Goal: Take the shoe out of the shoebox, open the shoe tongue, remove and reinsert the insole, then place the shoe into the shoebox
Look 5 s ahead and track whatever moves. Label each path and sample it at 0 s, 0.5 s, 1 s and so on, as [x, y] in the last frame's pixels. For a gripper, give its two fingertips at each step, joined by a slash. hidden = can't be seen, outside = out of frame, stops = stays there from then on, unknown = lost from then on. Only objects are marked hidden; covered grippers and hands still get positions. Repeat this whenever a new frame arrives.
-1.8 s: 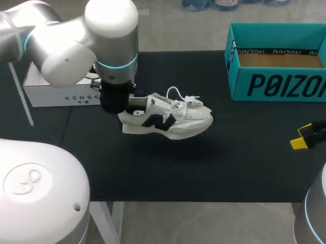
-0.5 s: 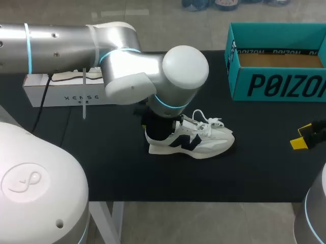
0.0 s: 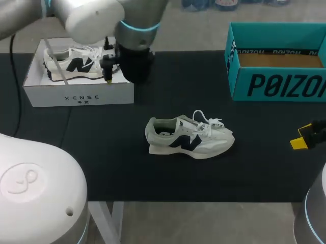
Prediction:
robot's left gripper: [134, 75]/[108, 81] [92, 76]/[68, 89] [85, 72]/[67, 91] [76, 97]/[59, 117] [88, 110]/[75, 132] [124, 117]/[115, 138] [133, 124]/[125, 143] [140, 129]/[135, 149] [148, 130]/[144, 150] [154, 133]/[151, 152] [155, 134]/[153, 151]

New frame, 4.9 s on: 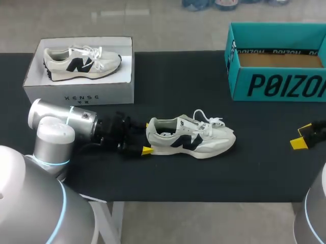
robot's right gripper: [292, 145]/[299, 134] [292, 145]/[299, 134] [269, 147]/[281, 138] [214, 141]/[239, 139] [202, 135]/[232, 134] [192, 114]/[221, 118] [176, 121]/[204, 126] [165, 131]/[191, 132] [166, 128]/[191, 126] [171, 130]/[194, 126] [188, 121]/[193, 121]

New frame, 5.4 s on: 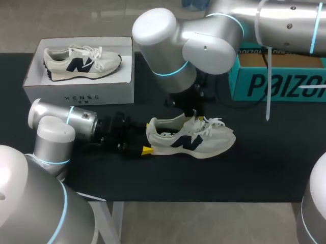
robot's right gripper: [196, 119]/[200, 119] [181, 126]/[203, 126] [196, 120]/[200, 120] [202, 119]/[207, 120] [183, 123]/[207, 127] [186, 124]/[207, 128] [201, 126]/[203, 126] [208, 124]/[209, 124] [203, 122]/[213, 125] [173, 129]/[201, 133] [178, 133]/[202, 130]

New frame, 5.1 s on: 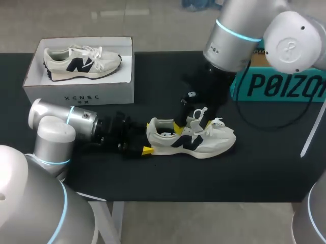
robot's right gripper: [178, 135]/[200, 129] [177, 142]/[190, 124] [171, 141]/[177, 124] [168, 132]/[168, 131] [172, 129]/[172, 129] [181, 126]/[181, 126] [184, 128]/[184, 128] [184, 134]/[185, 126] [183, 146]/[183, 139] [183, 147]/[183, 145] [183, 143]/[183, 142]

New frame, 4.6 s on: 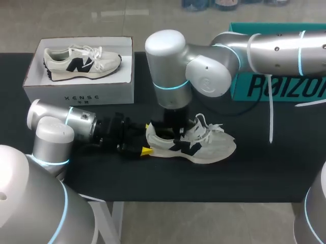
black insole with white logo: [191, 145] [192, 142] [194, 139] [193, 135] [187, 131] [180, 129] stops
robot's right gripper: [183, 147]/[183, 145] [182, 141]/[183, 139] [187, 134]/[187, 133] [193, 132]/[194, 131] [179, 125]/[179, 124] [169, 123]/[170, 121] [172, 124]/[177, 111] [178, 117]/[181, 107] [175, 121]/[178, 112] [173, 123]/[175, 118] [172, 120]/[172, 120]

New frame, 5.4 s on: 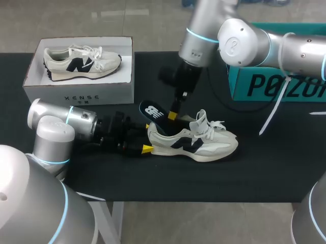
black insole with white logo: [178, 128] [170, 108] [171, 86] [172, 69] [178, 67] [187, 72] stops
robot's left gripper: [154, 135]/[153, 149] [154, 135]/[153, 149] [154, 135]/[153, 149] [154, 135]/[153, 149] [154, 135]/[153, 149] [154, 135]/[153, 149] [154, 135]/[153, 149] [153, 129]/[151, 150] [142, 134]/[138, 155] [139, 118]/[131, 137] [142, 114]/[134, 134]
robot's right gripper: [171, 119]/[171, 119] [167, 99]/[167, 99] [168, 65]/[168, 65] [170, 63]/[170, 63] [179, 57]/[179, 57] [193, 68]/[193, 67] [191, 66]/[192, 66] stops

